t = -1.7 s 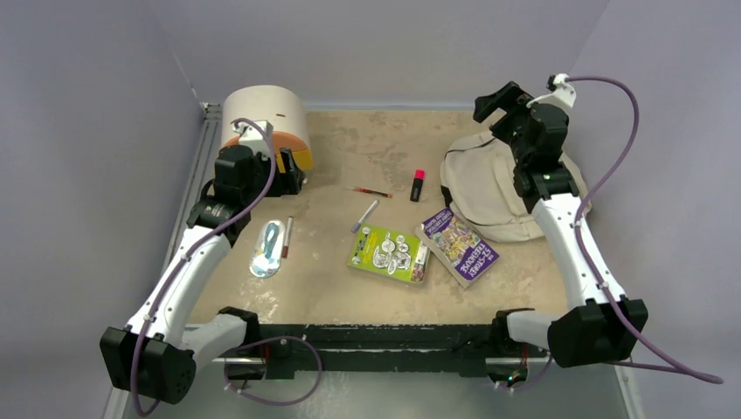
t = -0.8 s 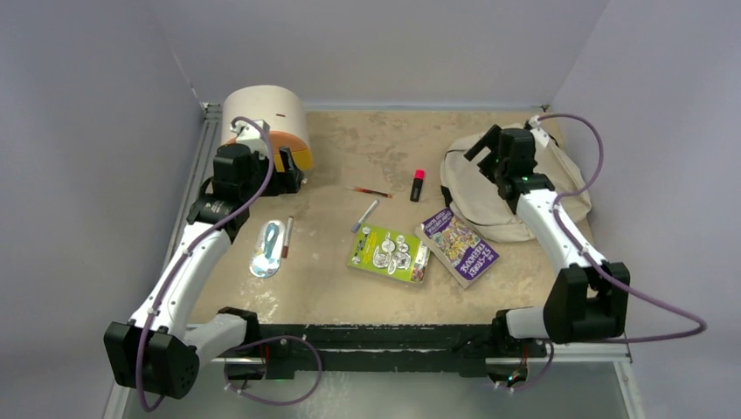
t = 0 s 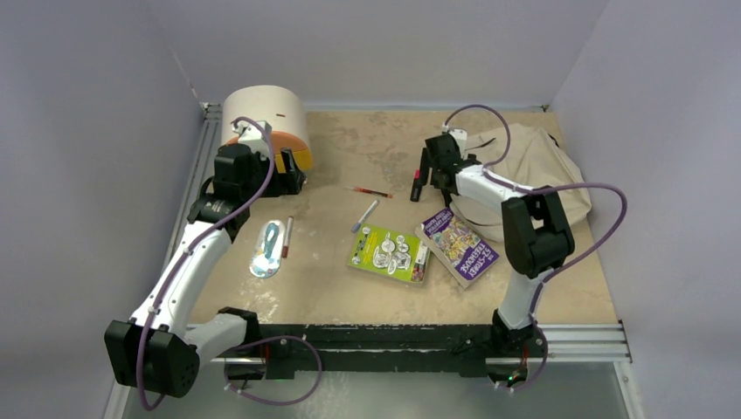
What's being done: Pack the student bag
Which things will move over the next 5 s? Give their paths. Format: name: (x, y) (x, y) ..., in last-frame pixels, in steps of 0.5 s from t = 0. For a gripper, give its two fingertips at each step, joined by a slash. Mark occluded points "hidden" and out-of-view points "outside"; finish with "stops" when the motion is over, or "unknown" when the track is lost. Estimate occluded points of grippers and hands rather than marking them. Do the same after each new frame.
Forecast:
beige backpack: (514, 183) (514, 183) (514, 183) (507, 175) (473, 162) (448, 159) (437, 159) (432, 159) stops
robot's left gripper: (274, 176)/(304, 175) (276, 177)/(305, 176) (278, 177)/(307, 177) (281, 178)/(312, 178) (313, 164)/(337, 163) (355, 144)/(375, 145) (385, 148)/(399, 149) (400, 145)/(402, 145) (392, 152)/(394, 153) (401, 139)/(401, 141) (403, 146)/(404, 147)
robot's right gripper: (431, 179)/(461, 183) (443, 176)/(467, 178) (450, 178)/(469, 180) (467, 163)/(467, 163) (445, 123)/(445, 123) (426, 120)/(426, 120) (417, 120)/(417, 120) (425, 122)/(428, 123) (443, 139)/(458, 144) (442, 160)/(458, 166) (455, 145)/(472, 155)

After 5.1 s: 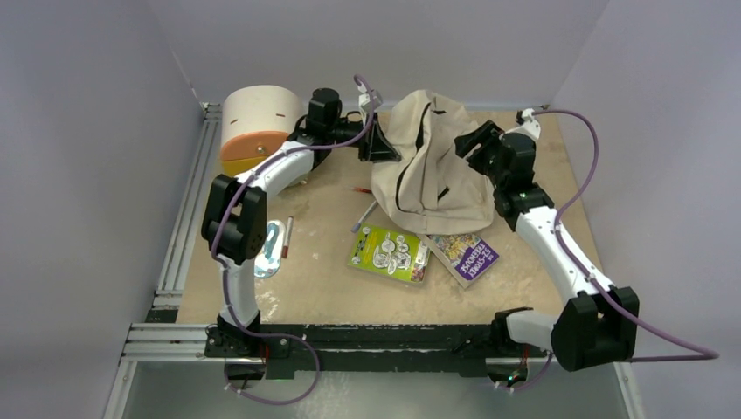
beige backpack: (431, 166) (427, 177) (423, 185) (418, 189) (418, 189) (420, 192) (426, 199) stops
robot's left gripper: (401, 156)/(401, 157) (393, 170)/(394, 172) (358, 181)/(372, 184) (333, 162)/(354, 162) (344, 180)/(364, 177) (360, 183)/(363, 183) (370, 202)/(372, 202) stops
robot's right gripper: (458, 138)/(475, 149) (452, 138)/(466, 150) (448, 147)/(462, 158) (447, 149)/(462, 160) (437, 139)/(454, 148) (401, 141)/(415, 147) (400, 145)/(411, 152) (400, 153)/(410, 160) (397, 151)/(404, 156) (400, 151)/(409, 157) (404, 149)/(414, 156)

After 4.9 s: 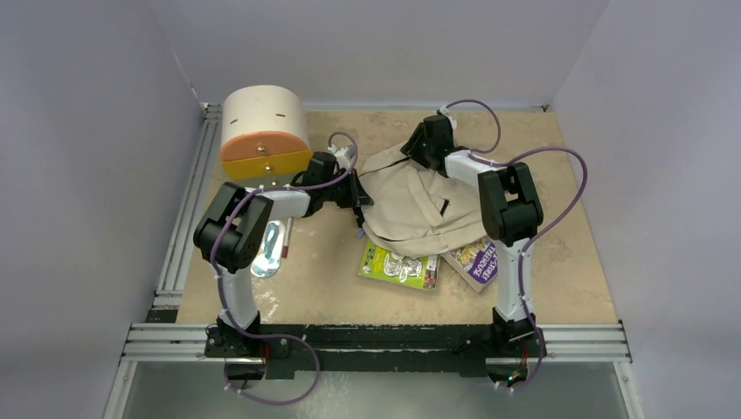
robot's left gripper: (372, 203)/(373, 203) (372, 203)/(373, 203) (372, 203)/(373, 203) (373, 203)/(374, 203) (373, 203)/(374, 203) (373, 203)/(374, 203) (373, 204)/(375, 204) (375, 205)/(376, 205) (369, 210)/(377, 209) (345, 197)/(358, 197) (333, 172)/(346, 172)
robot's right gripper: (404, 150)/(414, 156) (400, 149)/(409, 155) (398, 147)/(405, 153) (398, 152)/(404, 156) (399, 154)/(399, 154) (390, 152)/(390, 152) (371, 158)/(371, 158) (364, 154)/(364, 154) (357, 163)/(357, 163) (369, 147)/(369, 147) (373, 141)/(373, 141)

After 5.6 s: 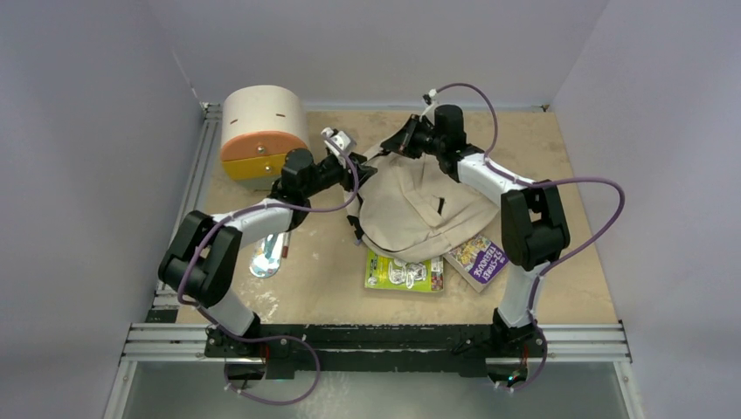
robot's left gripper: (368, 159)/(376, 168) (373, 149)/(381, 161) (380, 137)/(389, 151) (385, 127)/(394, 139) (384, 135)/(393, 146) (388, 136)/(394, 144) (391, 136)/(394, 140) (392, 139)/(393, 141) (395, 149)/(395, 150) (398, 154)/(398, 155) (400, 154)/(400, 155)
robot's right gripper: (383, 144)/(383, 144) (384, 134)/(384, 134) (385, 130)/(385, 130) (385, 130)/(385, 130) (385, 131)/(385, 131) (385, 130)/(385, 130) (385, 133)/(385, 133) (389, 124)/(397, 128) (422, 127)/(436, 138) (409, 135)/(424, 148) (402, 141)/(415, 156)

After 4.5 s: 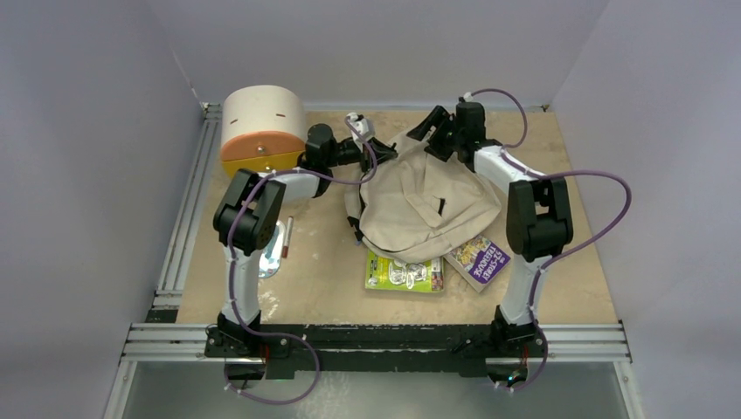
beige backpack: (421, 197) (421, 197) (421, 197) (421, 197) (426, 195) (434, 189) stops
robot's left gripper: (398, 154)/(398, 155) (400, 154)/(400, 155) (400, 155)/(400, 157) (394, 152)/(395, 153) (387, 157)/(387, 158) (382, 164)/(383, 165) stops
robot's right gripper: (408, 135)/(424, 148) (402, 142)/(415, 156) (402, 152)/(402, 153) (405, 151)/(405, 151) (415, 148)/(415, 148) (429, 139)/(429, 139) (439, 130)/(441, 134) (442, 109)/(450, 111) (402, 120)/(422, 129) (385, 151)/(403, 161) (382, 157)/(391, 163)

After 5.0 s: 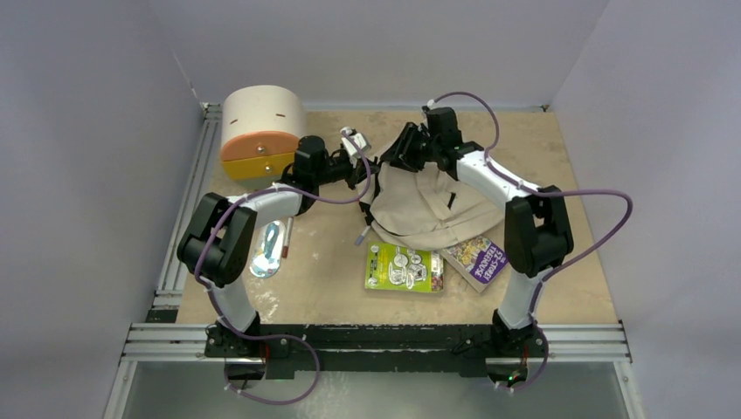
robot's left gripper: (379, 167)/(380, 169) (380, 169)/(380, 170) (383, 170)/(383, 172) (383, 179)/(384, 180) (381, 193)/(382, 195) (389, 200)/(389, 202) (398, 208)/(399, 209) (399, 202)/(399, 203) (386, 220)/(387, 222) stops
robot's right gripper: (382, 158)/(390, 163) (382, 164)/(382, 164) (386, 157)/(386, 157) (389, 151)/(389, 151) (399, 140)/(399, 140) (402, 134)/(402, 134) (409, 127)/(409, 127) (427, 125)/(428, 127) (430, 124)/(437, 130) (367, 147)/(384, 150) (358, 175)/(379, 176)

